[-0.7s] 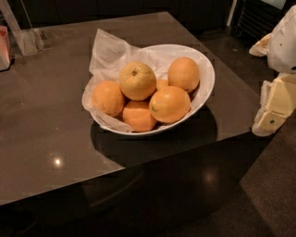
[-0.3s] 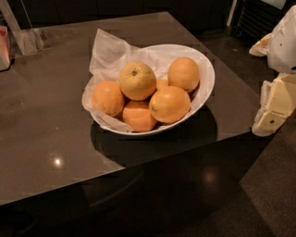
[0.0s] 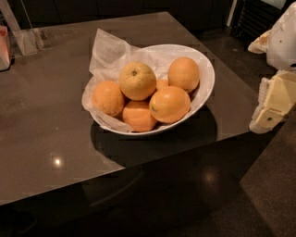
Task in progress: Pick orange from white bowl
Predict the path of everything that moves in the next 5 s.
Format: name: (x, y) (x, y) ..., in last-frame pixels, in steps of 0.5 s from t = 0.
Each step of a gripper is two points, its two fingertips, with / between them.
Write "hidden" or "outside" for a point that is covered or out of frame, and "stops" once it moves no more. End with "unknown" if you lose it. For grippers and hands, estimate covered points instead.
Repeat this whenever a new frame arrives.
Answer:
robot gripper: (255, 129)/(250, 49) (233, 106)/(228, 34) (210, 83)/(205, 24) (210, 83)/(206, 22) (194, 86)/(191, 25) (174, 91)/(169, 32) (157, 96)/(152, 39) (149, 99)/(145, 44) (141, 102)/(137, 48) (138, 104)/(135, 53) (138, 107)/(136, 60)

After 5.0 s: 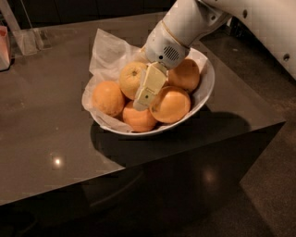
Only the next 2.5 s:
yellowish orange: (138, 81) (137, 81) (137, 80) (138, 79) (150, 76) (160, 73)
robot gripper: (138, 107)/(136, 60) (133, 102)/(134, 63) (131, 99)/(133, 65) (132, 98)/(134, 64) (142, 97)/(146, 58) (153, 96)/(156, 54)

